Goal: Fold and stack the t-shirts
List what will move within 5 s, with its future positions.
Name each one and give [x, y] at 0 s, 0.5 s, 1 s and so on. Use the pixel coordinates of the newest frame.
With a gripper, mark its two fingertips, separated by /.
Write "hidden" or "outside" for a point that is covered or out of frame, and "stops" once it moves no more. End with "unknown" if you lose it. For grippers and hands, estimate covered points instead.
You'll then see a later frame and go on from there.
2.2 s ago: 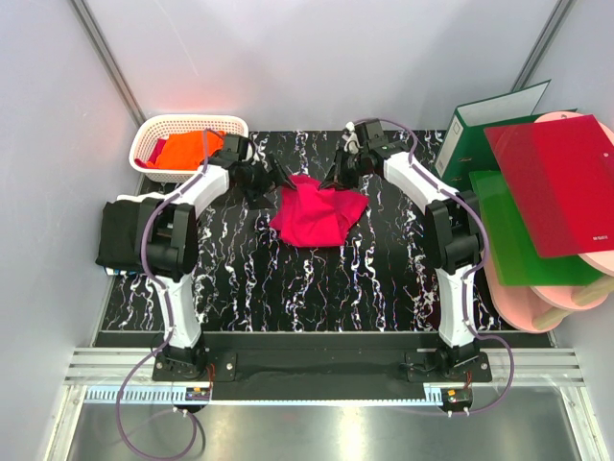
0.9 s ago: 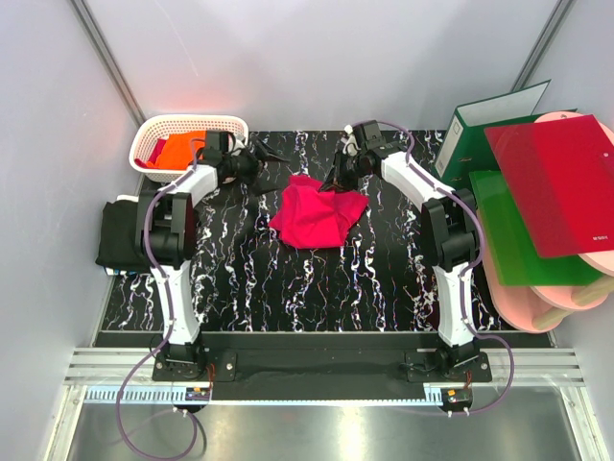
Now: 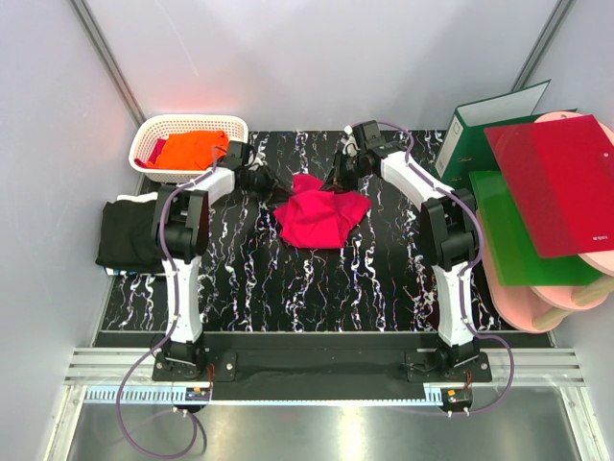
red t-shirt: [320, 214] [320, 216] [319, 219] [320, 218] [323, 216] [324, 214] [325, 214] [326, 210] [327, 201] stops
robot's left gripper: [294, 198]/[296, 195] [293, 185]/[293, 185] [294, 205]/[294, 205] [310, 188]/[310, 188] [316, 193]/[317, 191] [307, 188]/[319, 166] [289, 193]/[305, 173] [282, 210]/[301, 192] [280, 210]/[299, 192] [294, 190]/[313, 172] [311, 185]/[311, 184]
robot's right gripper: [321, 193]/[321, 193] [325, 202]/[325, 202] [331, 218]/[331, 218] [338, 215]/[338, 215] [338, 225]/[338, 225] [342, 209]/[342, 209] [330, 205]/[352, 213] [330, 196]/[350, 203] [326, 184]/[350, 189] [333, 177]/[358, 182] [343, 184]/[351, 185]

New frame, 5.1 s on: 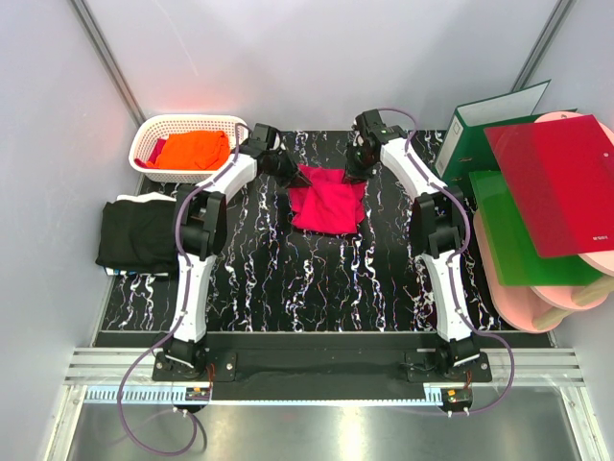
red t-shirt: [327, 200] [326, 199] [324, 206] [326, 237] [330, 265] [330, 258] [329, 252] [328, 240] [326, 230] stops
robot's left gripper: [311, 184]/[311, 184] [308, 187]/[308, 187] [302, 203]/[302, 203] [281, 275]/[302, 258] [275, 255]/[301, 238] [300, 243]/[300, 243] [307, 226]/[307, 226] [304, 202]/[304, 202] [280, 210]/[303, 192] [294, 247]/[311, 233] [298, 266]/[318, 250]
robot's right gripper: [344, 185]/[346, 185] [341, 185]/[341, 185] [341, 215]/[341, 215] [350, 261]/[354, 264] [350, 274]/[371, 284] [348, 256]/[348, 256] [334, 235]/[334, 235] [335, 212]/[335, 212] [341, 192]/[369, 198] [348, 228]/[372, 234] [344, 233]/[365, 239]

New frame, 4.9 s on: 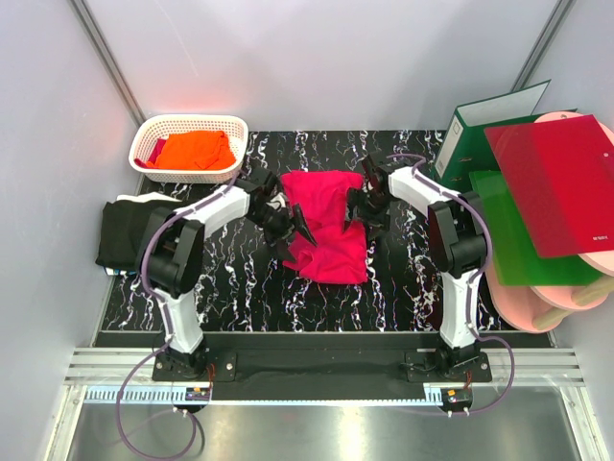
robot's left gripper: [297, 261]/[317, 246] [312, 250]/[313, 249] [319, 244]/[320, 244] [314, 271]/[314, 271] [286, 292]/[314, 278] [286, 290]/[314, 277] [297, 272]/[319, 261] [313, 251]/[314, 251] [311, 248]/[311, 248] [300, 248]/[300, 248] [288, 256]/[310, 243]
robot's right gripper: [344, 232]/[368, 238] [349, 239]/[349, 239] [346, 241]/[346, 241] [344, 245]/[344, 245] [346, 258]/[346, 258] [347, 260]/[347, 260] [347, 260]/[347, 260] [346, 262]/[346, 262] [346, 258]/[346, 258] [349, 241]/[349, 241] [339, 244]/[360, 252]

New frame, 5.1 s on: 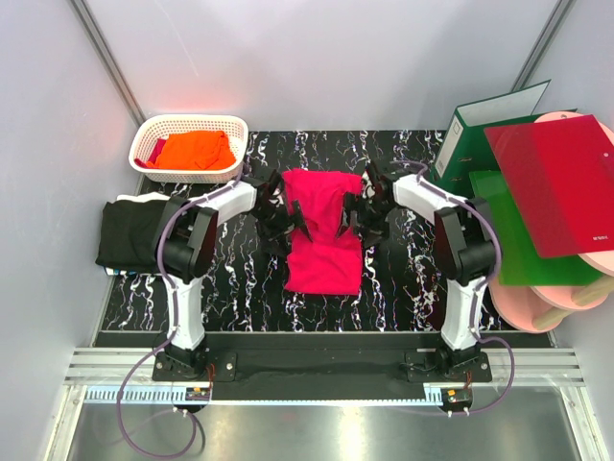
red t-shirt: [323, 231] [323, 231] [323, 231] [323, 231] [323, 226] [323, 214] [321, 195] [318, 170] [318, 191] [317, 222] [316, 230]
robot's left gripper: [286, 256]/[311, 240] [274, 266]/[301, 251] [279, 283]/[306, 269] [291, 279]/[315, 266] [307, 269]/[307, 269] [316, 247]/[316, 247] [312, 221]/[312, 221] [313, 191]/[313, 191] [304, 223]/[304, 222] [279, 282]/[299, 266] [267, 275]/[293, 259]
robot's right gripper: [339, 236]/[364, 244] [349, 244]/[376, 253] [346, 264]/[371, 276] [333, 265]/[356, 281] [339, 265]/[339, 265] [334, 247]/[334, 247] [337, 223]/[337, 223] [330, 193]/[330, 193] [343, 232]/[343, 232] [344, 258]/[366, 275] [347, 251]/[371, 263]

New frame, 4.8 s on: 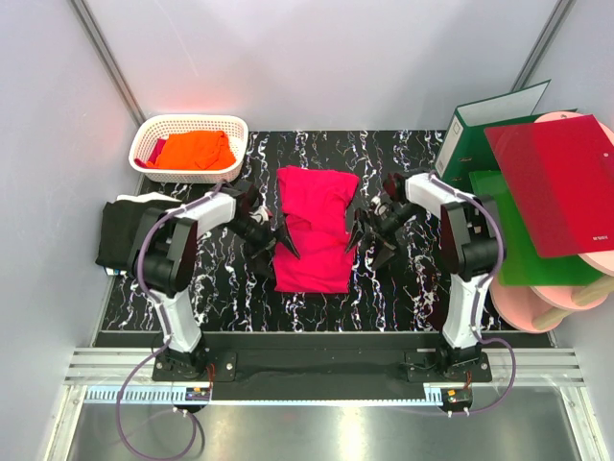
red t-shirt: [316, 230] [316, 230] [316, 230] [316, 230] [314, 228] [314, 229] [318, 223] [319, 209] [318, 192] [318, 176] [319, 173]
robot's left gripper: [275, 276]/[299, 258] [251, 298]/[280, 285] [250, 309]/[276, 292] [262, 300]/[285, 283] [292, 288]/[293, 287] [290, 285]/[290, 285] [306, 249]/[306, 248] [313, 214]/[313, 213] [291, 202]/[308, 179] [272, 208]/[290, 186] [287, 230]/[308, 212]
robot's right gripper: [347, 253]/[371, 269] [348, 275]/[373, 285] [336, 286]/[356, 305] [323, 284]/[338, 304] [322, 283]/[322, 284] [324, 284]/[324, 284] [314, 252]/[314, 252] [329, 211]/[329, 211] [314, 183]/[314, 183] [324, 165]/[324, 165] [315, 153]/[333, 167]

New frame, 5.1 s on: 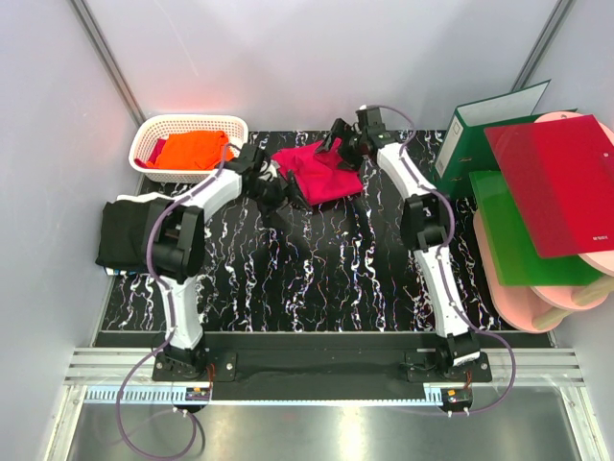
red t-shirt: [319, 173] [324, 172] [328, 181] [315, 227] [315, 237] [314, 237] [313, 237] [311, 234] [310, 224] [310, 219] [310, 217]
robot's left gripper: [289, 227]/[311, 210] [308, 216]/[326, 196] [326, 206]/[327, 205] [289, 284]/[310, 267] [273, 252]/[300, 239] [276, 233]/[301, 221] [280, 228]/[300, 217] [290, 217]/[290, 217] [292, 193]/[292, 193] [295, 193]/[295, 193] [274, 203]/[294, 183]
robot's right gripper: [317, 152]/[336, 166] [347, 99]/[371, 111] [355, 144]/[379, 156] [353, 180]/[377, 193] [346, 215]/[365, 227] [338, 203]/[353, 215] [328, 211]/[337, 220] [329, 211]/[329, 211] [327, 198]/[327, 198] [333, 201]/[333, 201] [331, 180]/[353, 193]

